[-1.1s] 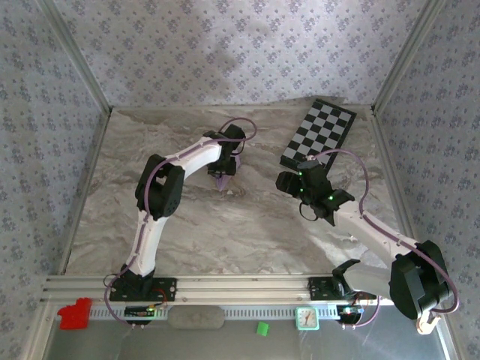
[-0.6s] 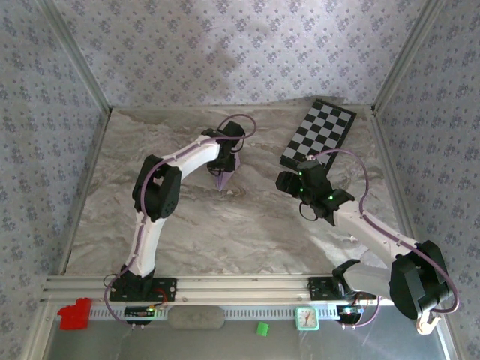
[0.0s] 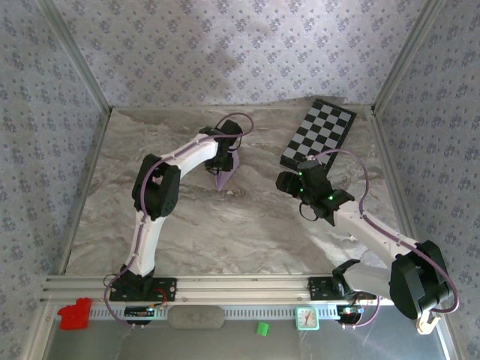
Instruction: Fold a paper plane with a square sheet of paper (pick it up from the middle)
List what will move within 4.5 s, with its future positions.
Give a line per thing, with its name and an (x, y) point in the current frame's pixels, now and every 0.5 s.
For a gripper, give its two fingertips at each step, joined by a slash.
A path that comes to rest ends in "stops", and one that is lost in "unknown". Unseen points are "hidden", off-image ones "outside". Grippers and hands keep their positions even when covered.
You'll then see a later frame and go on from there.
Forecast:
robot's left gripper: (214, 168)/(223, 169) (214, 172)/(224, 172) (214, 174)/(224, 174) (214, 173)/(225, 172) (206, 151)/(223, 148) (134, 156)/(162, 146) (121, 185)/(147, 175) (130, 178)/(155, 174) (134, 173)/(159, 170) (136, 172)/(161, 170)
robot's right gripper: (282, 179)/(299, 185) (282, 179)/(299, 185) (282, 179)/(299, 185) (282, 179)/(299, 185) (286, 176)/(307, 184) (313, 152)/(342, 158) (333, 180)/(360, 187) (322, 174)/(349, 176) (321, 169)/(348, 171) (322, 170)/(348, 172)

